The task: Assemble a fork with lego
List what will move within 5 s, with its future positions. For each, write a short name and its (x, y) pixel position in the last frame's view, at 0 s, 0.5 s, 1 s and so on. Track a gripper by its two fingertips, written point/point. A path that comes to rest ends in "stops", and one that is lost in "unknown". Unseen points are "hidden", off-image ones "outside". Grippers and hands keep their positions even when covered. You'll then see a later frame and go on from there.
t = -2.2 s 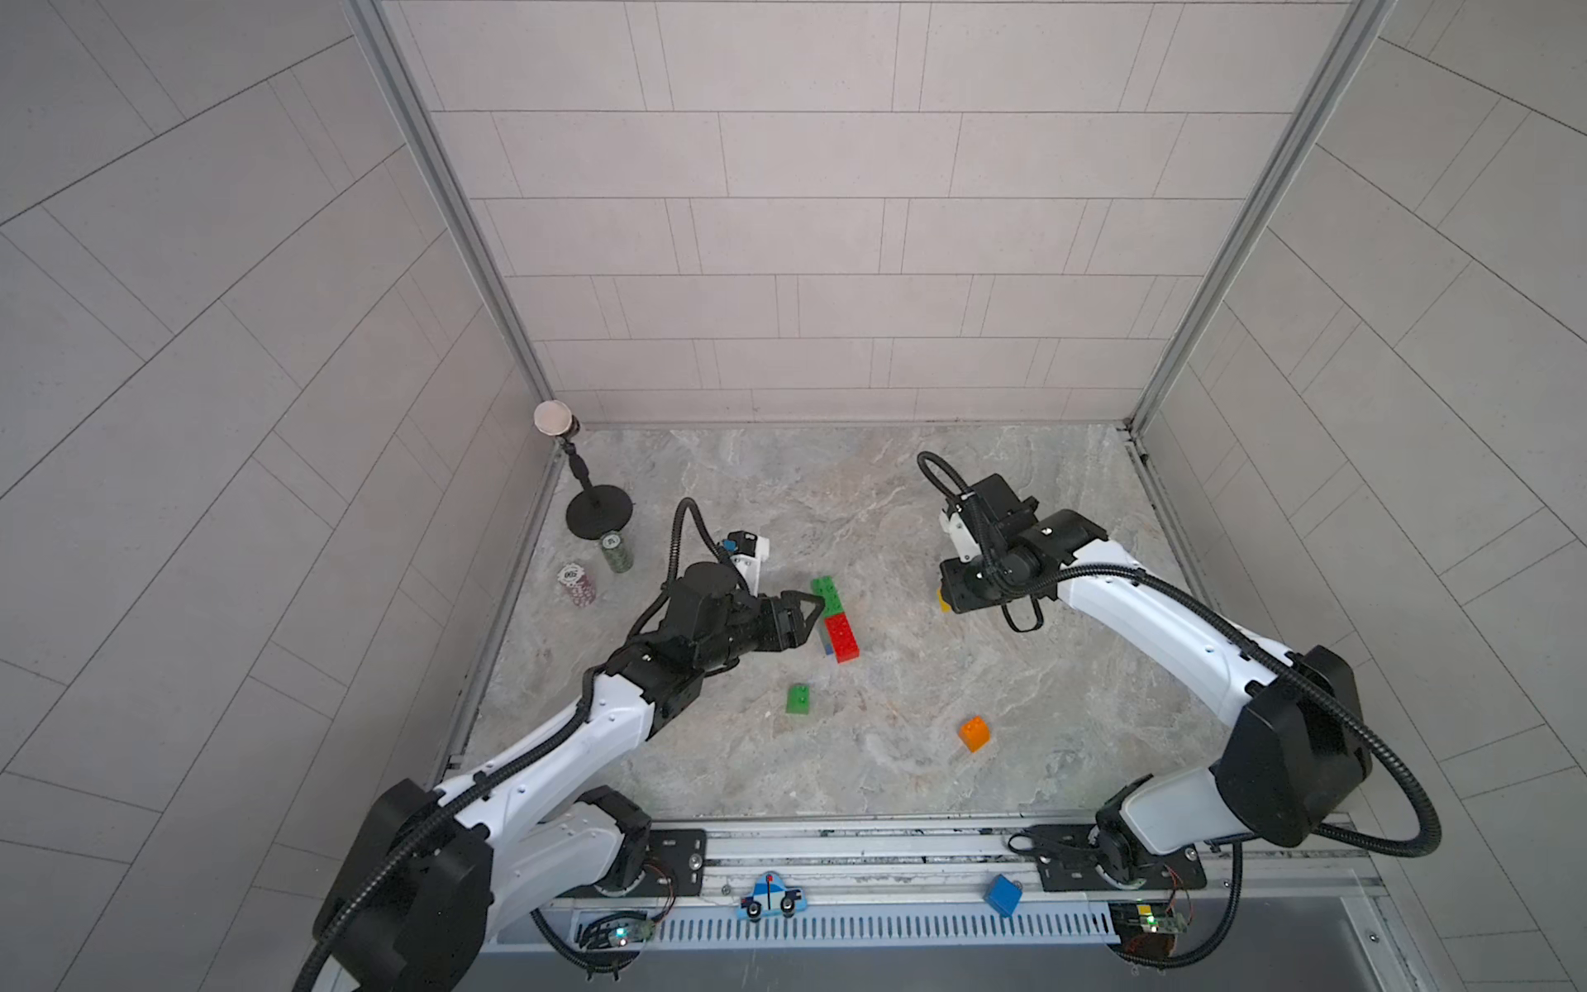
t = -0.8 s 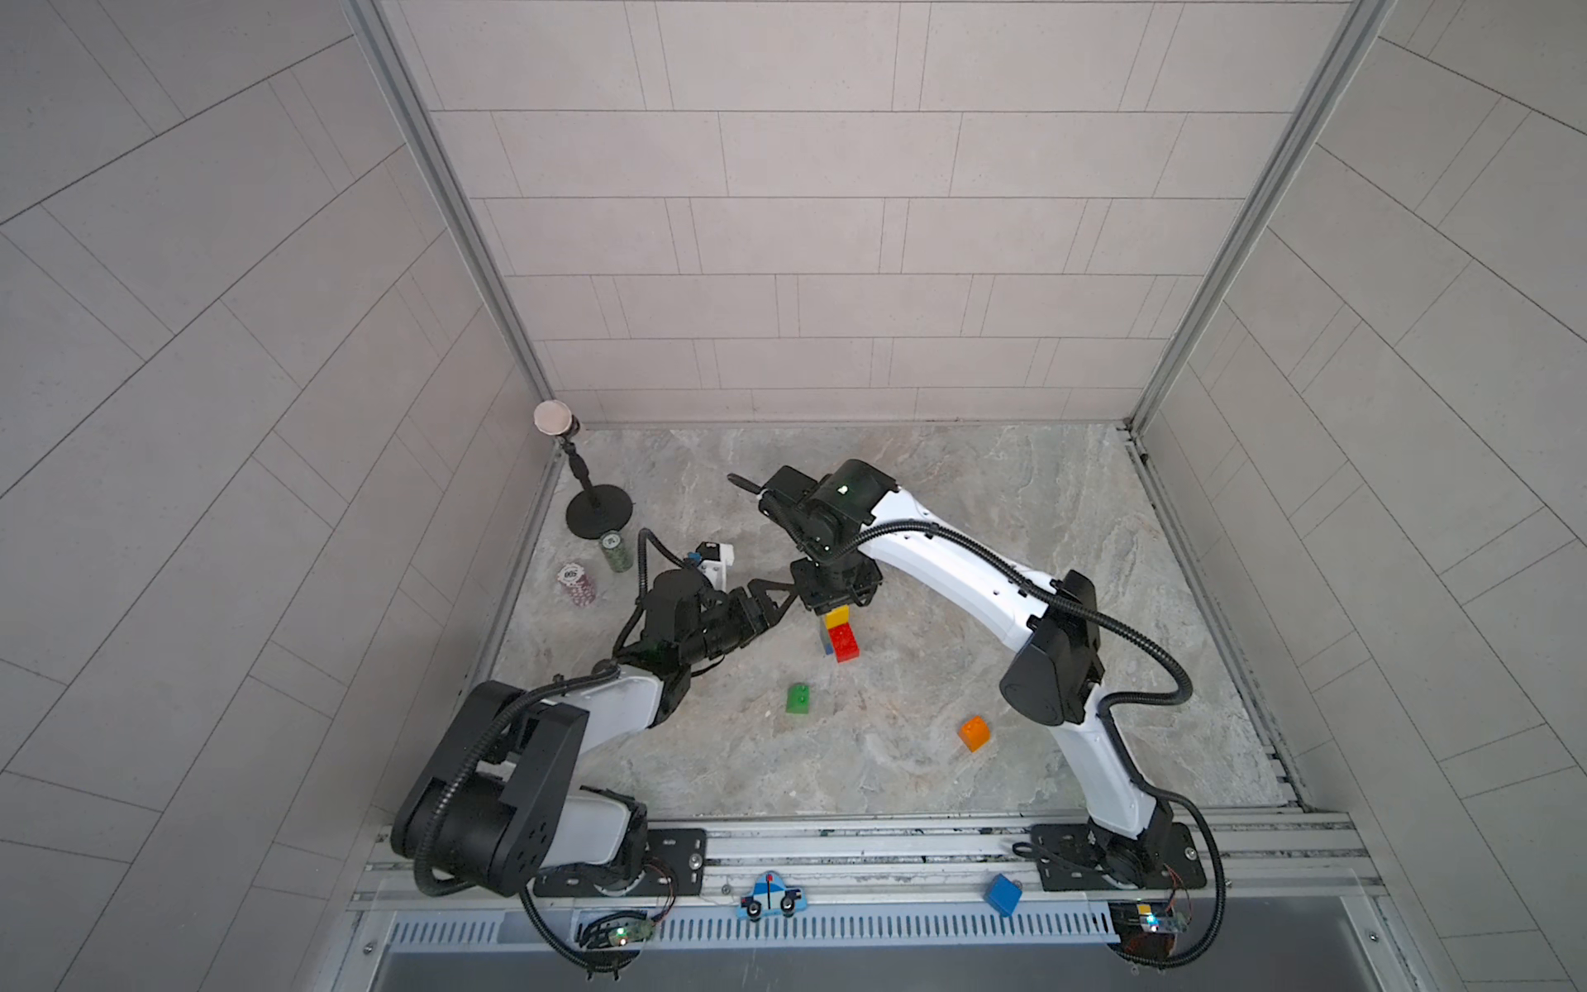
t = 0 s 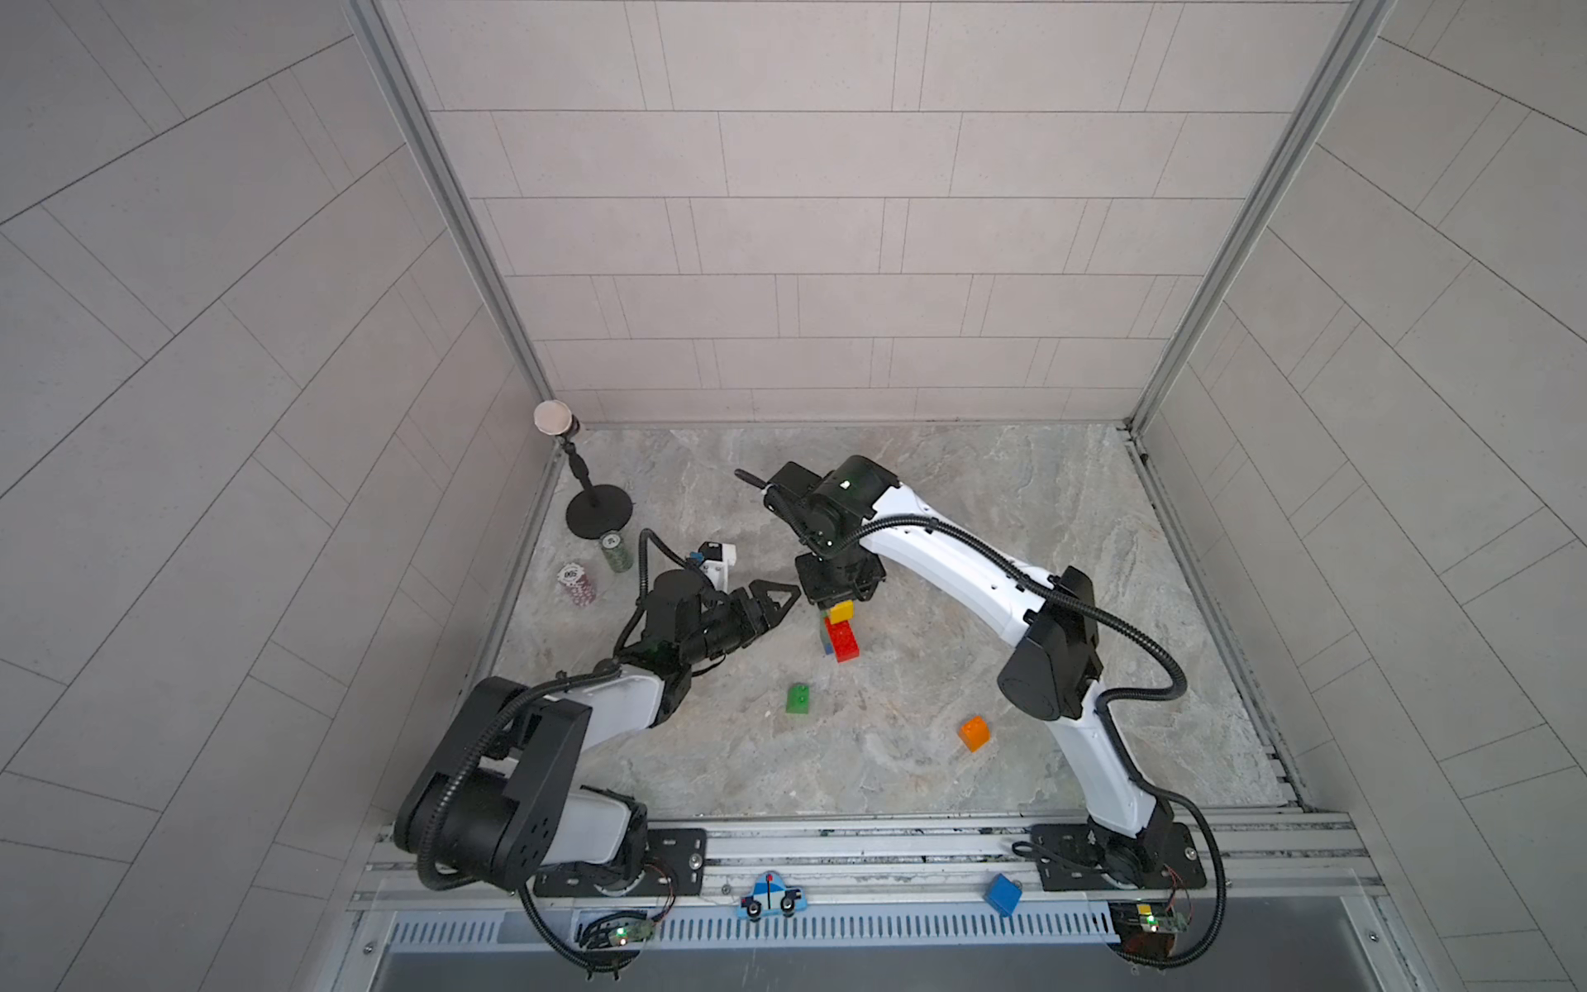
left gripper: (801, 588)/(786, 610) (801, 590)/(786, 610) (801, 588)/(786, 610) (801, 588)/(786, 610) (795, 589)/(782, 612) (787, 597)/(773, 622) (782, 603)/(768, 629) (776, 610)/(764, 637) (813, 632)/(796, 667) (850, 655)/(828, 697) (855, 651)/(834, 691)
right gripper: (821, 608)/(856, 598) (821, 608)/(856, 598) (818, 608)/(853, 598) (818, 608)/(853, 598) (815, 615)/(847, 600) (813, 617)/(840, 600) (809, 625)/(835, 599) (806, 632)/(831, 598) (880, 649)/(898, 653) (955, 665)/(965, 709) (954, 686)/(967, 730)

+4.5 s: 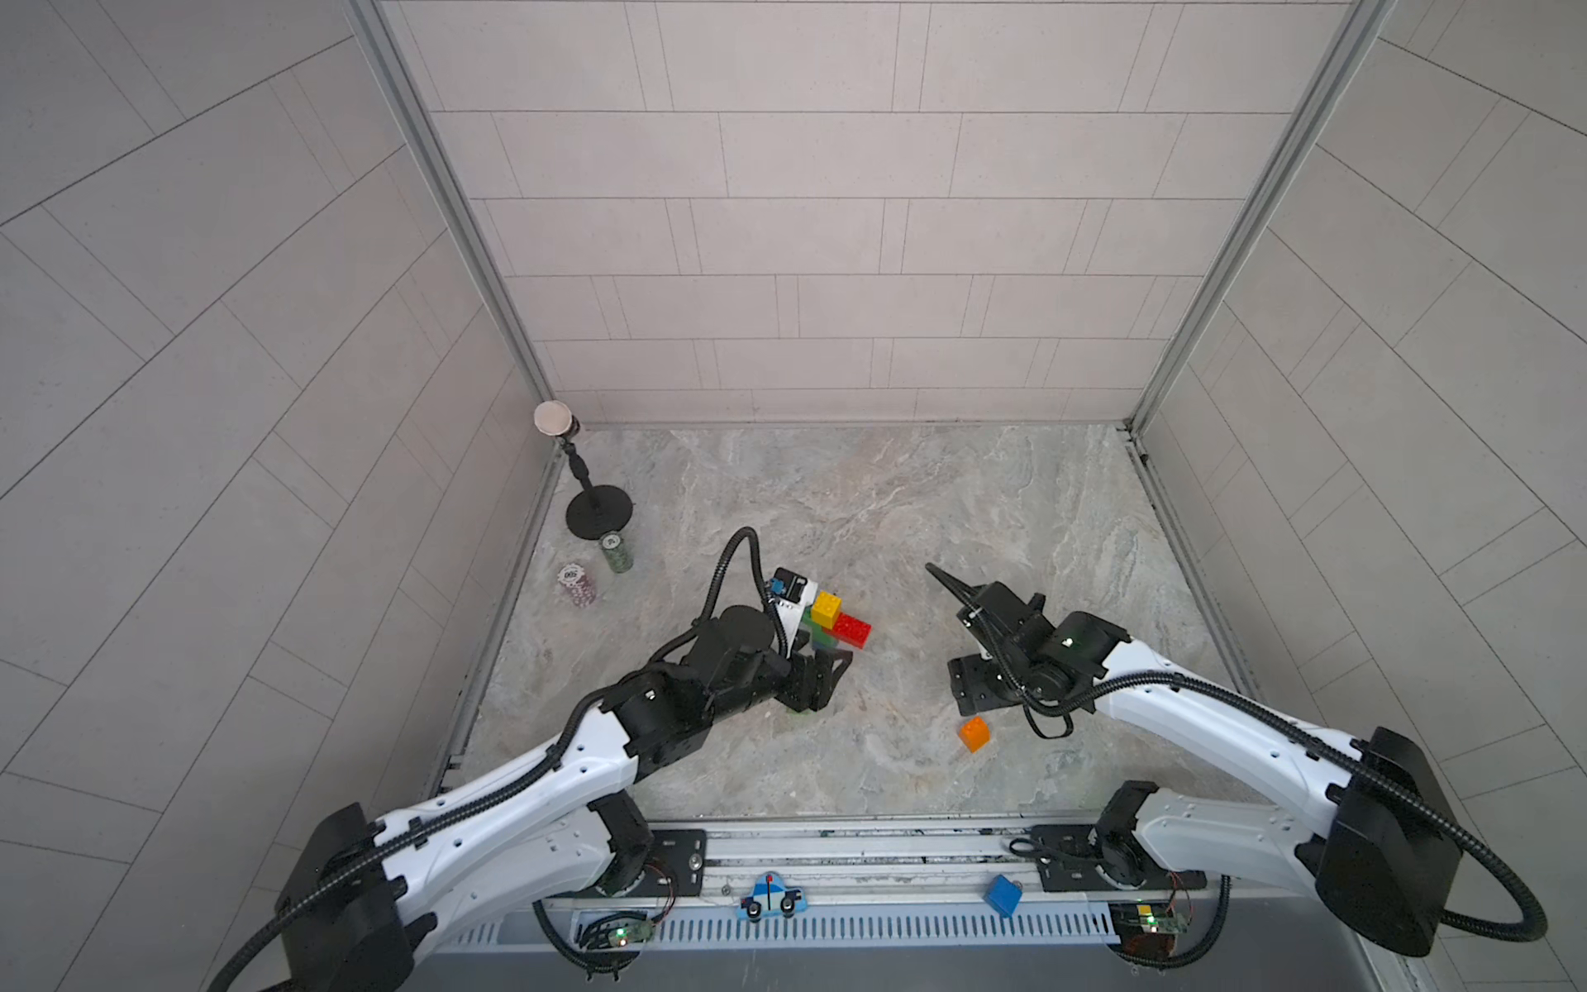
orange lego brick: (975, 732) hidden hidden hidden hidden hidden hidden hidden (937, 628) (906, 611) hidden
left gripper: (850, 655)/(828, 697) (855, 651)/(834, 691) (860, 648)/(840, 686) (832, 624)/(817, 663) (824, 617)/(810, 657) (830, 623)/(815, 661) (831, 625)/(816, 662) (831, 612)/(816, 649) (828, 591)/(813, 624) (822, 586)/(805, 610) (817, 575)/(797, 604)
right gripper: (955, 665)/(965, 709) (954, 686)/(967, 730) (952, 707)/(969, 750) (927, 690)/(945, 732) (914, 680)/(931, 723) (919, 685)/(936, 730) (924, 688)/(941, 733) (929, 666)/(950, 690) (921, 630)/(950, 621) (891, 618)/(919, 604) (923, 619)/(946, 606)

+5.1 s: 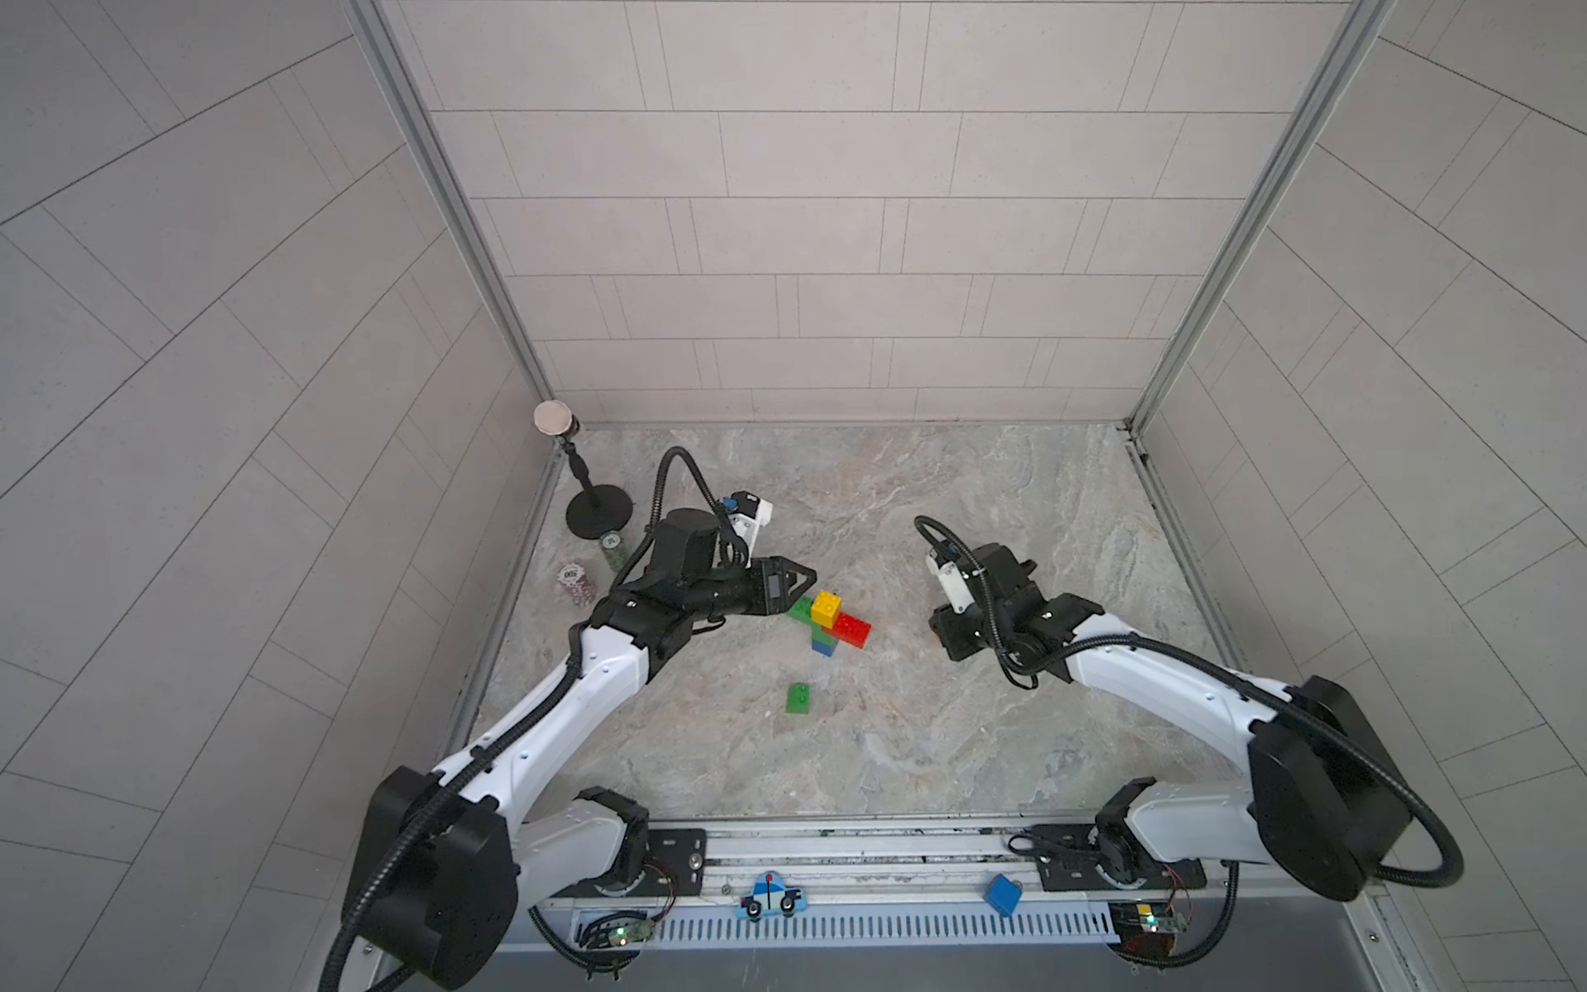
orange lego brick: hidden hidden hidden (935, 604) (945, 598) (943, 600) (931, 594) (903, 587) (864, 616) stops
right gripper: (932, 620)/(955, 608) (915, 632)/(937, 625) (907, 623)/(933, 616) (918, 606)/(947, 596) (930, 601)/(957, 588) (927, 603)/(955, 590) (914, 599)/(943, 583) (889, 593)/(916, 575) (852, 626)/(875, 605) stops

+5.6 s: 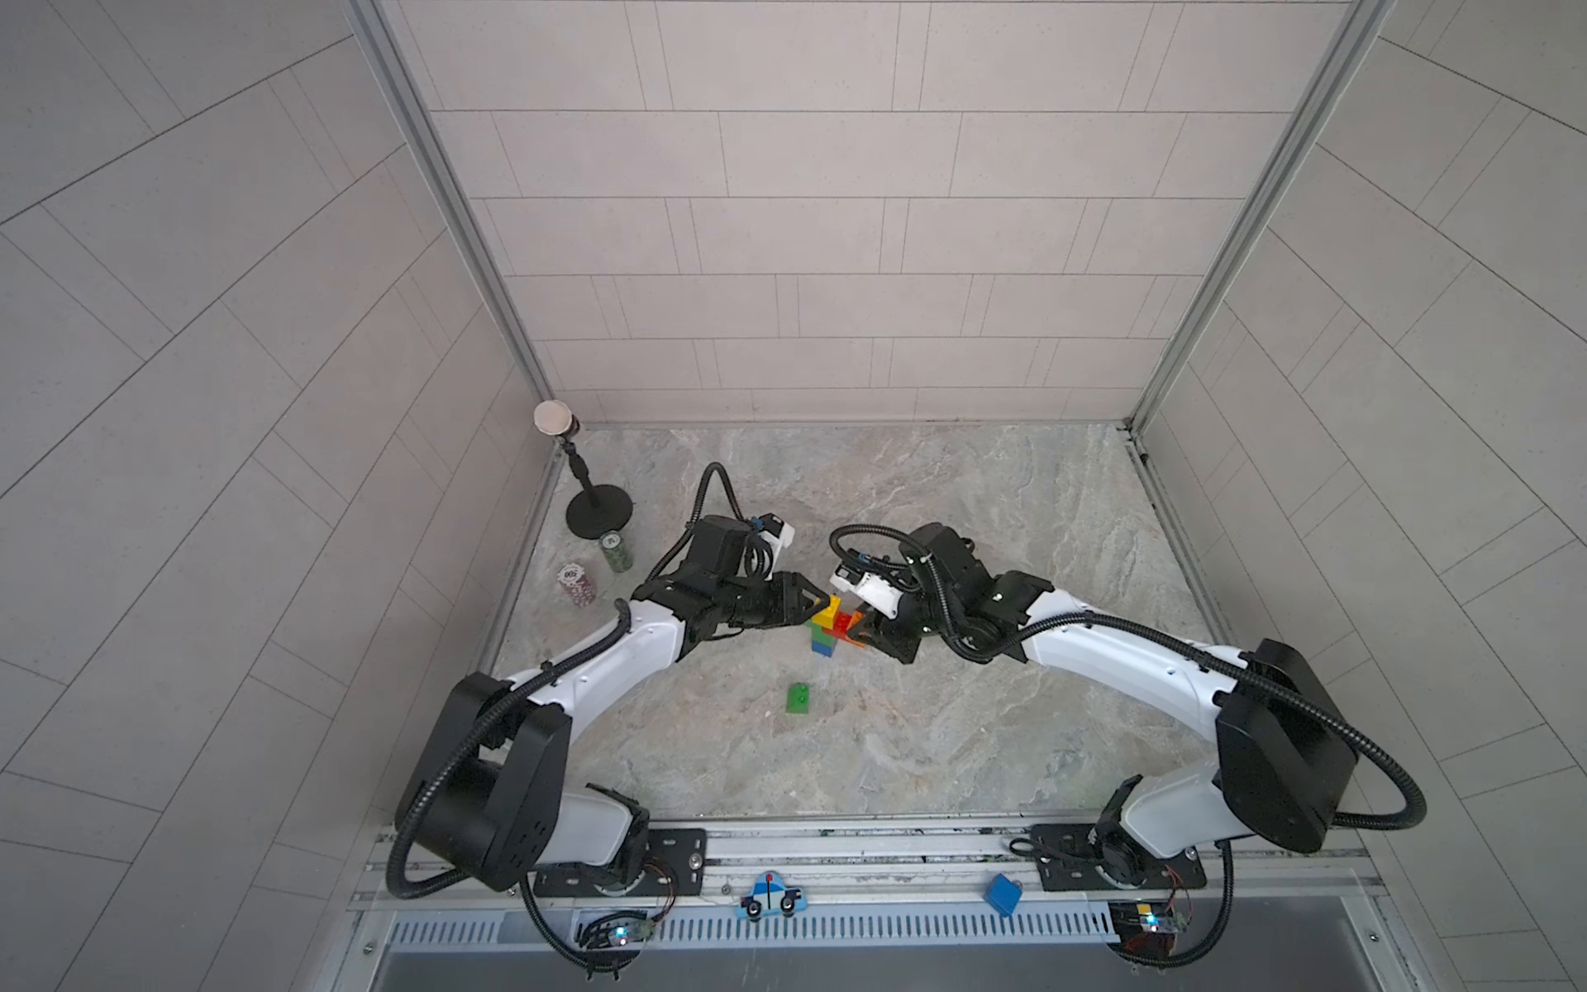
right gripper: (850, 632)/(873, 610) (850, 630)/(870, 608) (848, 627)/(870, 607) (847, 627)/(866, 605) (844, 627)/(865, 607) (843, 627)/(865, 608) (850, 628)/(864, 604) (868, 631)/(861, 597) (884, 633)/(860, 592) (885, 638)/(865, 601) (870, 642)/(848, 608)

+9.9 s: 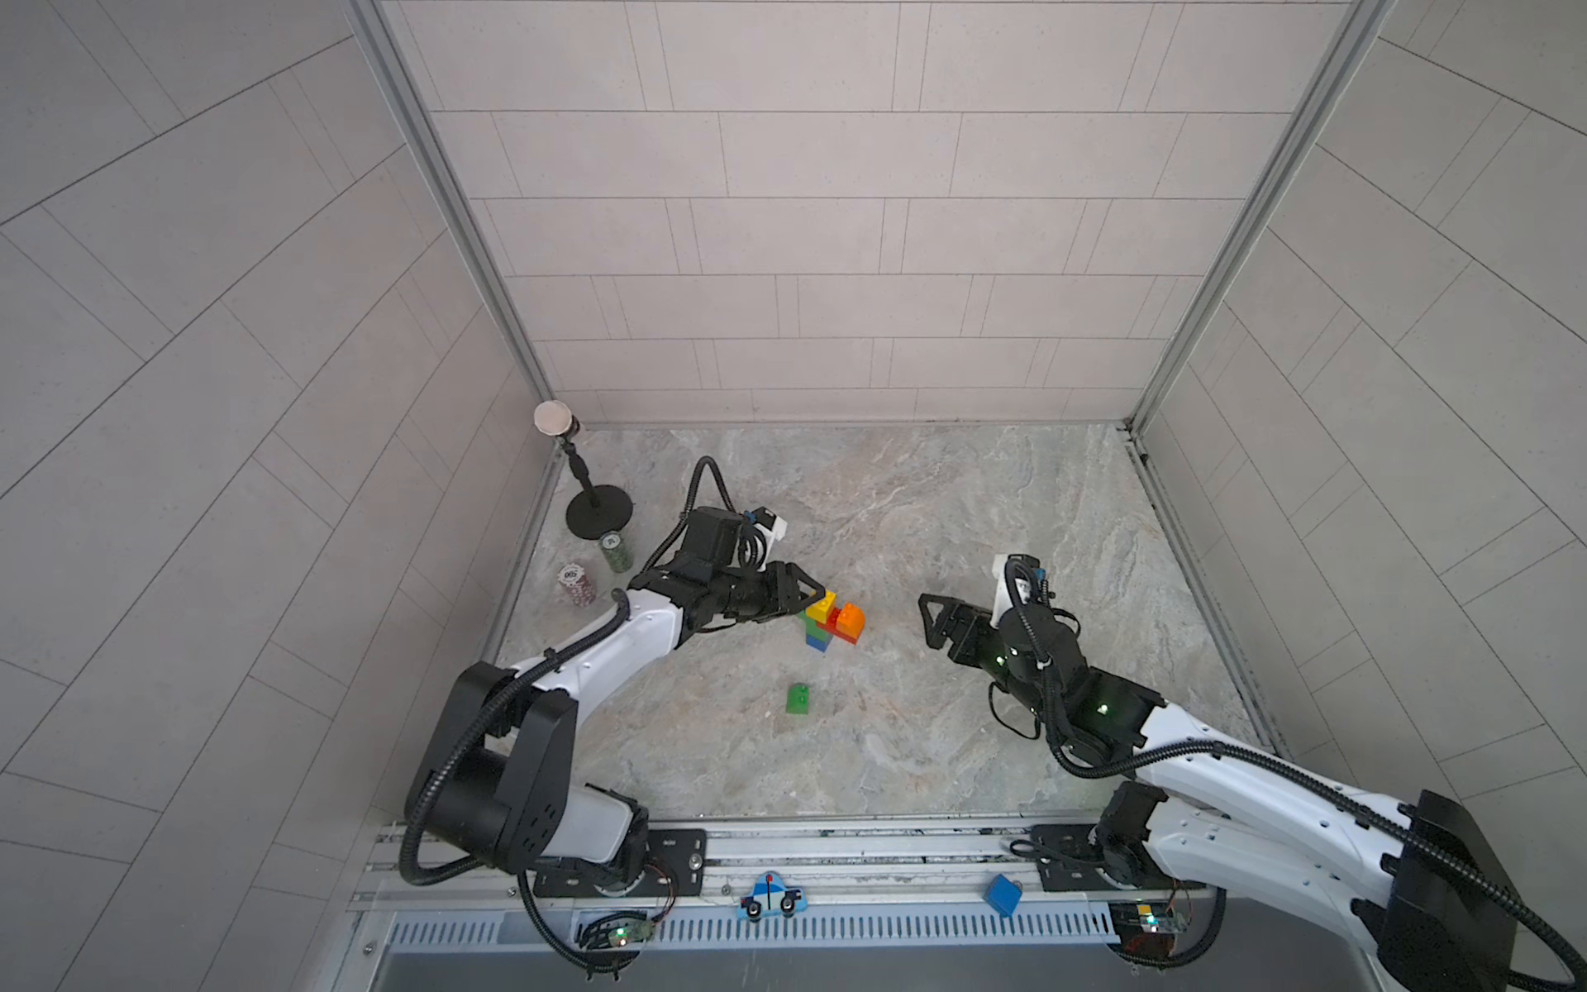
orange lego brick: (848, 620) (848, 620) (848, 620) (848, 620) (849, 618) (852, 611) (856, 603) (855, 597) (852, 595) (843, 585) (836, 578)
left gripper: (826, 590)/(803, 610) (814, 573)/(792, 596) (770, 576)/(755, 602) (758, 577)/(748, 604) (762, 576)/(751, 604) (764, 579)/(751, 605) (764, 580)/(751, 605) (764, 581)/(751, 608) (764, 583)/(751, 611) (768, 592)/(753, 619) (789, 615)/(771, 637)
right gripper: (932, 645)/(920, 598) (917, 639)/(898, 590) (893, 672)/(867, 631) (875, 692)/(850, 652) (870, 680)/(849, 638) (875, 673)/(856, 631) (880, 662)/(863, 620) (882, 651)/(867, 612) (880, 646)/(865, 606) (875, 629)/(857, 590) (870, 615)/(848, 580)

